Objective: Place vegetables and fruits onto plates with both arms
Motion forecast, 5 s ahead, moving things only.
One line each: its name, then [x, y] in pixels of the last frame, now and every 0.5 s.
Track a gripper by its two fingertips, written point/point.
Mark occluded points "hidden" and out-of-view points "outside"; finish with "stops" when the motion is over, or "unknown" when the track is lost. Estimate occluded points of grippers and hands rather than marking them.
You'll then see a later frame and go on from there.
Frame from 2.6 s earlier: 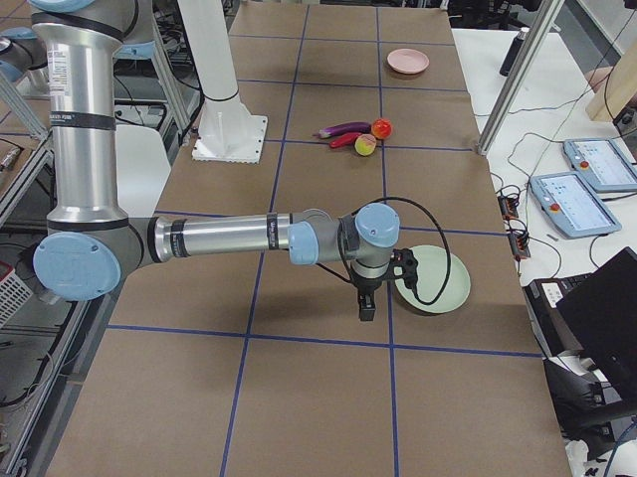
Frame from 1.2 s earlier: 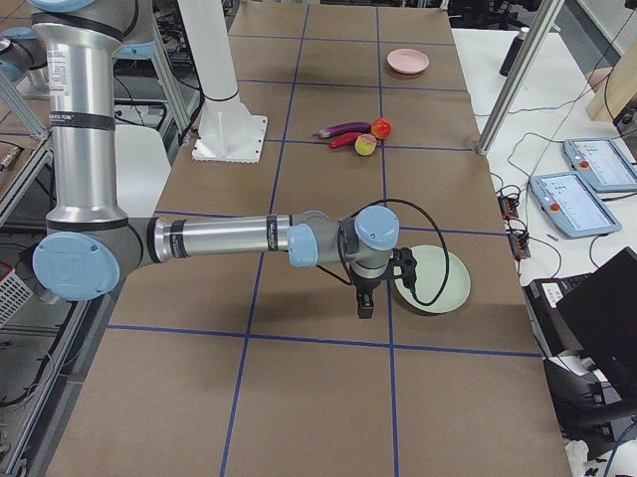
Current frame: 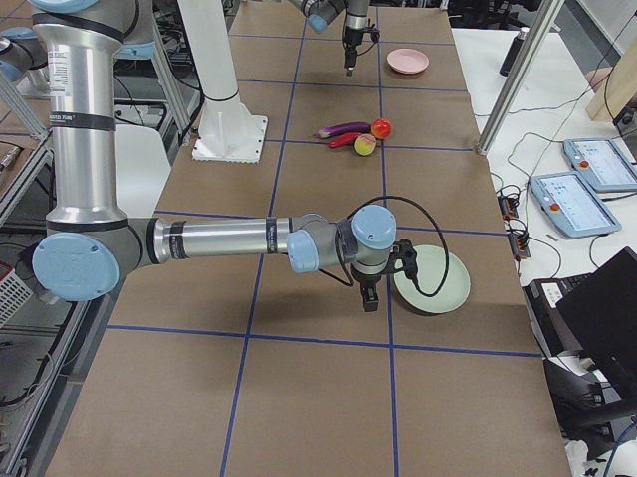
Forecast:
purple eggplant: [344, 129] [344, 129] [344, 129] [344, 129] [344, 129] [344, 129] [345, 128] [346, 127] [350, 112] [362, 85] [397, 57]
robot's left gripper: [348, 68]/[350, 75] [342, 90]/[344, 100] [338, 110]/[339, 122] [339, 119]/[341, 132] [339, 122]/[341, 134] [338, 123]/[340, 135] [338, 124]/[340, 135] [338, 128]/[340, 134] [341, 112]/[342, 116] [362, 75]/[364, 79] [398, 47]/[401, 51]
robot's right gripper: [362, 272]/[367, 304] [362, 269]/[368, 301] [361, 269]/[368, 301] [361, 270]/[367, 301] [360, 270]/[366, 301] [359, 270]/[365, 301] [359, 270]/[365, 301] [359, 269]/[365, 301] [359, 269]/[365, 300] [360, 264]/[368, 295] [360, 259]/[368, 289]

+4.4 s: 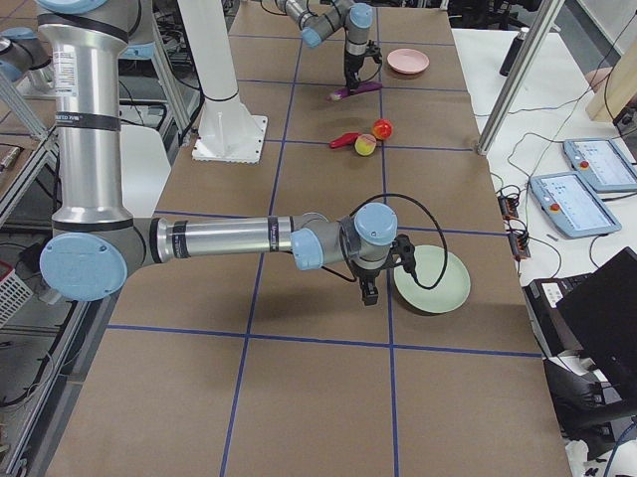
purple eggplant: [356, 89] [392, 61] [416, 43] [414, 49] [411, 52] stops
robot's left gripper: [357, 79]/[359, 84] [393, 49]/[396, 54] [409, 44]/[412, 49] [406, 51]/[409, 55] [402, 48]/[409, 58] [399, 46]/[408, 54] [392, 48]/[402, 54] [383, 60]/[392, 67] [381, 64]/[390, 72] stops
robot's right gripper: [360, 265]/[367, 296] [360, 260]/[368, 290] [359, 254]/[366, 285] [361, 252]/[367, 282] [366, 245]/[373, 276] [379, 211]/[384, 240] [377, 166]/[376, 190] [362, 137]/[357, 158] [363, 128]/[356, 147] [366, 130]/[359, 148] [367, 132]/[359, 150]

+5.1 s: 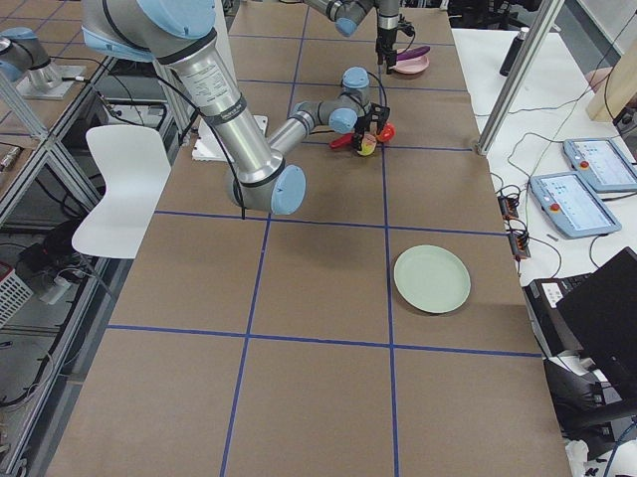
red chili pepper: [346, 140] [346, 140] [346, 140] [346, 140] [346, 140] [346, 140] [346, 140] [346, 140] [347, 140] [350, 137] [363, 123]
yellow-pink peach: [365, 144] [372, 144] [380, 143] [387, 143] [407, 185] [428, 230] [442, 268] [434, 278] [428, 288] [425, 291] [423, 292]
robot's left gripper: [380, 66]/[388, 75] [380, 67]/[388, 75] [379, 67]/[387, 76] [377, 72]/[385, 80] [362, 93]/[371, 103] [347, 111]/[355, 123] [344, 124]/[353, 138] [343, 128]/[352, 142] [345, 132]/[353, 146] [348, 138]/[352, 144] [356, 119]/[359, 125]
robot's right gripper: [367, 132]/[360, 150] [366, 134]/[359, 151] [366, 136]/[359, 152] [385, 134]/[377, 149] [426, 164]/[421, 182] [449, 223]/[447, 242] [438, 259]/[437, 278] [428, 271]/[428, 290] [424, 275]/[423, 295] [427, 264]/[427, 288] [426, 228]/[427, 252]

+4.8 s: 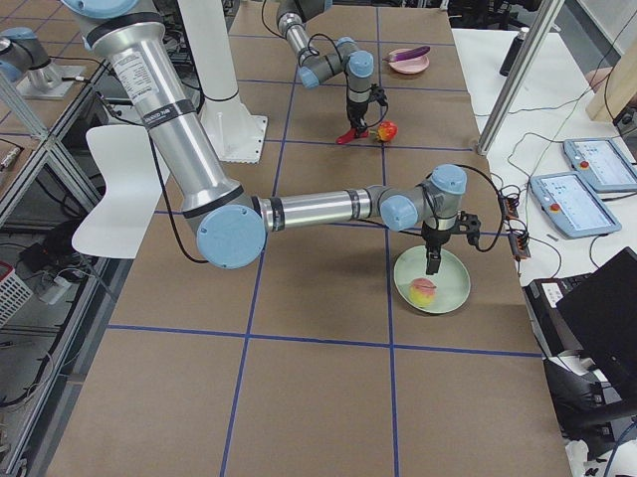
red chili pepper: [352, 135] [376, 110] [399, 85] [422, 59] [420, 59] [416, 60] stops
red pomegranate: [387, 131] hidden hidden hidden hidden [369, 124] stops
robot's left gripper: [353, 133]/[356, 138] [361, 100]/[364, 105] [402, 71]/[406, 75] [421, 58]/[426, 62] [422, 54]/[427, 58] [415, 54]/[419, 58] [411, 48]/[422, 58] [408, 48]/[419, 57] stops
robot's right gripper: [428, 249]/[429, 273] [422, 201]/[420, 224] [405, 159]/[399, 179] [384, 138]/[377, 158] [370, 127]/[363, 146] [360, 122]/[353, 141] [357, 114]/[349, 132] [366, 111]/[354, 126] [374, 108]/[357, 119] [381, 110]/[362, 120] [382, 116]/[364, 124]

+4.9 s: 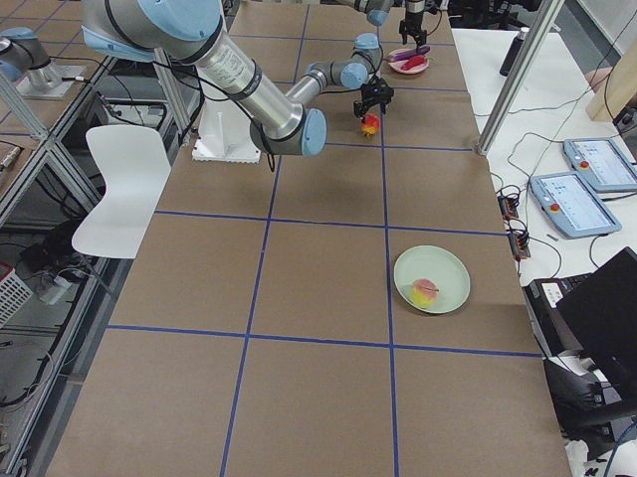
red pomegranate: [369, 124] [370, 124] [371, 124] [378, 134] [404, 169] [430, 204] [439, 235] [435, 257] stops
robot's left gripper: [404, 46]/[417, 53] [404, 46]/[417, 53] [405, 46]/[417, 53] [405, 46]/[418, 53] [405, 47]/[417, 54] [394, 48]/[406, 55] [385, 48]/[396, 54] [384, 50]/[394, 57] [382, 47]/[391, 54] [368, 32]/[371, 40] [362, 12]/[361, 21]
robot's right gripper: [382, 115]/[364, 124] [380, 118]/[362, 126] [377, 120]/[360, 127] [383, 118]/[368, 125] [416, 134]/[402, 144] [443, 185]/[434, 199] [445, 233]/[438, 248] [439, 247]/[433, 264] [434, 240]/[430, 263] [410, 244]/[409, 270] [370, 253]/[371, 282]

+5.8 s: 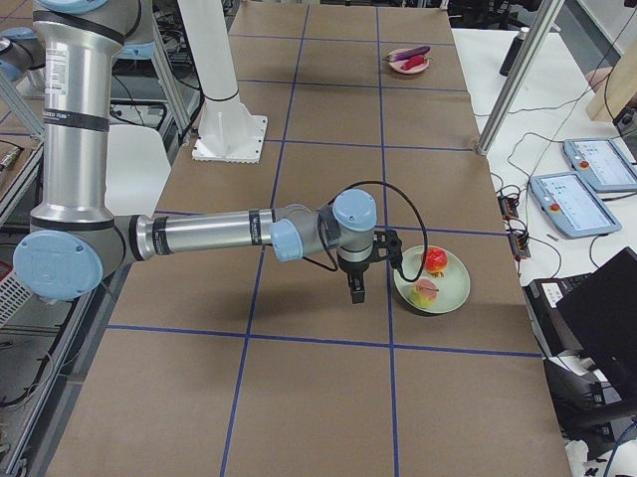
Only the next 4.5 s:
robot's right gripper: [352, 267]/[357, 298] [353, 264]/[361, 295] [351, 269]/[361, 300] [343, 277]/[353, 309] [342, 284]/[351, 317] [337, 292]/[344, 326] [329, 298]/[333, 333] stops

